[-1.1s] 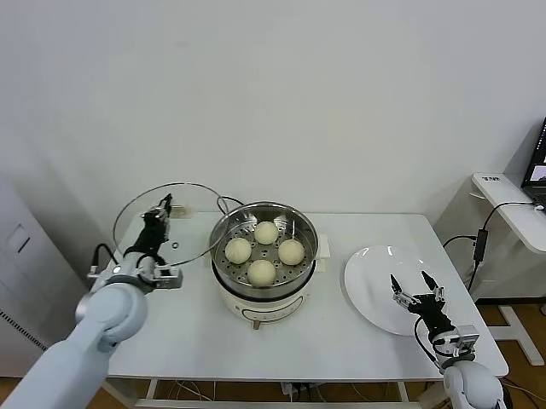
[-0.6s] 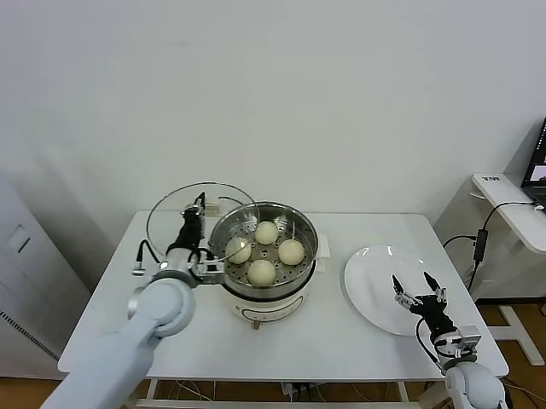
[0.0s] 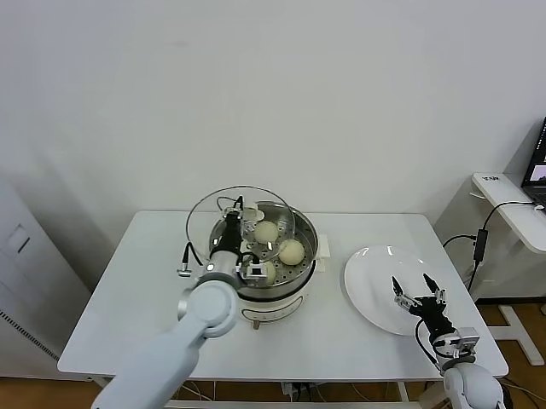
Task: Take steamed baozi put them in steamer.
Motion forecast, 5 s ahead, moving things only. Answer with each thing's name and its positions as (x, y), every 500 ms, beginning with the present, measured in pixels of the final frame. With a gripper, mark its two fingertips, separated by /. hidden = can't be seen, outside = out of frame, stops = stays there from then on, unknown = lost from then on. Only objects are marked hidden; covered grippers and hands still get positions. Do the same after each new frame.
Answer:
glass lid with white handle: (241, 227) (254, 233) (263, 238) stops
robot's left gripper: (238, 196)/(238, 198) (257, 204)/(257, 206) (264, 209)/(264, 211) (264, 213)/(264, 215) (263, 214)/(263, 215) (259, 217)/(260, 223) (260, 212)/(273, 237) (184, 194)/(220, 212) (131, 246)/(164, 249) (125, 266)/(158, 266) (126, 271)/(159, 270)
robot's right gripper: (423, 275)/(394, 277) (422, 276)/(392, 278) (421, 277)/(391, 279) (422, 277)/(392, 279) (424, 279)/(394, 280) (424, 279)/(394, 281) (422, 277)/(392, 279) (427, 267)/(396, 268) (429, 265)/(398, 265) (425, 267)/(394, 268) (423, 269)/(392, 269)

